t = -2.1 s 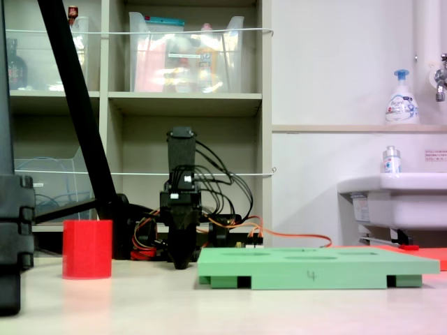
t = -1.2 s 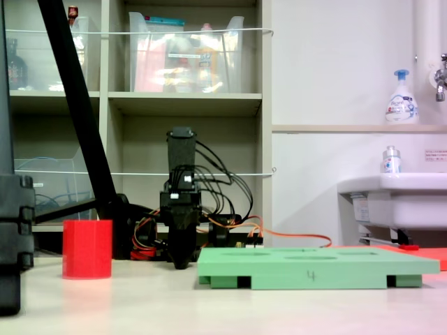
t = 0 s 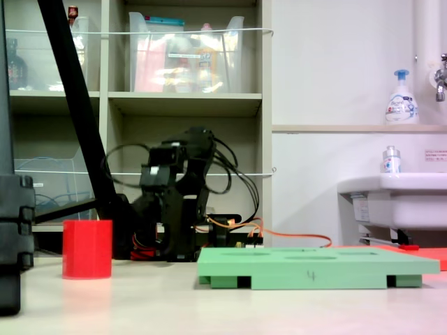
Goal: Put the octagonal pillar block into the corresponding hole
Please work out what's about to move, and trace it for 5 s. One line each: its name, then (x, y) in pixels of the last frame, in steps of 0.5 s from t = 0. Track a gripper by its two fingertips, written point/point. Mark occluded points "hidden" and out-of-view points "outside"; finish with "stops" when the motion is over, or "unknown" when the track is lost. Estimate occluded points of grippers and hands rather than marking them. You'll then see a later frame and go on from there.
gripper: (158, 263)/(170, 261) (153, 232)/(165, 220) (150, 227)/(154, 216) (141, 229)/(142, 217) (132, 230)/(129, 218) (131, 228)/(131, 214) (132, 229)/(138, 215) (130, 237)/(135, 229) (123, 237)/(130, 228) (121, 245)/(128, 236) (125, 251)/(132, 246)

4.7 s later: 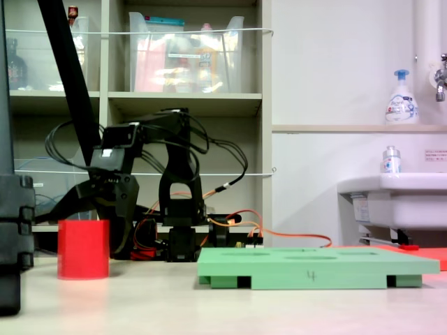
red octagonal pillar block: (84, 250) (84, 250) (84, 250) (79, 247) (72, 244) (75, 230) (107, 211) (163, 205) (208, 203) (225, 199) (237, 207)
gripper: (123, 248)/(130, 240) (125, 252)/(132, 247) (124, 256)/(130, 253) (120, 258)/(123, 253) (116, 255)/(115, 249) (119, 242)/(119, 236) (134, 220)/(146, 208) (163, 215)/(195, 203) (188, 214)/(232, 204) (200, 208)/(246, 196) (207, 214)/(255, 204)

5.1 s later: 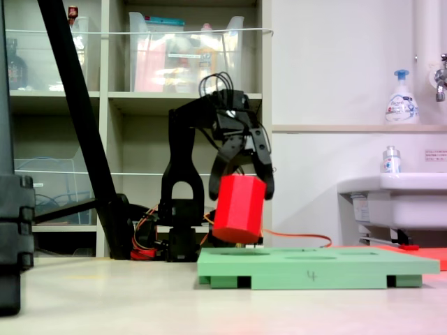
red octagonal pillar block: (239, 209) (244, 216) (251, 221) (250, 225) (248, 226) (245, 226) (243, 226) (244, 225) (246, 227) stops
gripper: (208, 215)/(256, 205) (211, 221)/(260, 211) (217, 224)/(266, 215) (217, 228)/(266, 220) (214, 229)/(264, 222) (212, 232)/(262, 225) (211, 236)/(261, 229) (218, 238)/(268, 231) (222, 239)/(272, 233) (218, 239)/(266, 234) (215, 239)/(264, 234)

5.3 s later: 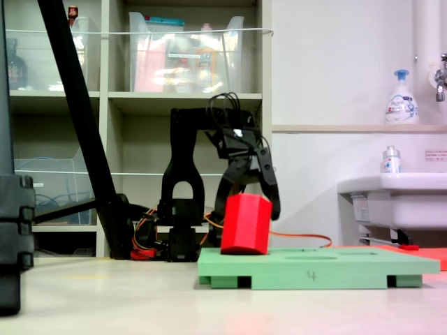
red octagonal pillar block: (246, 227) (246, 226) (245, 225) (245, 224) (245, 225) (243, 211) (245, 212) (248, 217) (244, 221) (236, 220) (233, 219)
gripper: (210, 238)/(259, 232) (208, 239)/(256, 231) (208, 238)/(256, 229) (213, 237)/(261, 228) (213, 235)/(261, 225) (210, 220)/(257, 209) (214, 215)/(261, 204) (213, 224)/(260, 217) (210, 229)/(257, 220) (206, 224)/(252, 213) (206, 224)/(251, 213)

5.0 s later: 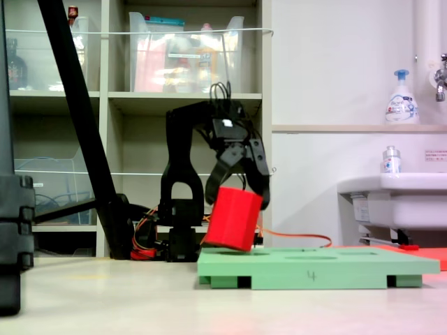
red octagonal pillar block: (233, 219) (242, 219) (249, 221) (251, 222) (252, 225) (250, 234) (248, 243) (246, 249) stops
gripper: (206, 224)/(251, 213) (213, 226)/(260, 215) (219, 227)/(266, 216) (220, 227)/(267, 216) (221, 230)/(270, 218) (222, 237)/(271, 226) (222, 247)/(271, 237) (204, 256)/(275, 240) (207, 240)/(277, 217) (204, 181)/(229, 134) (182, 288)/(181, 258)

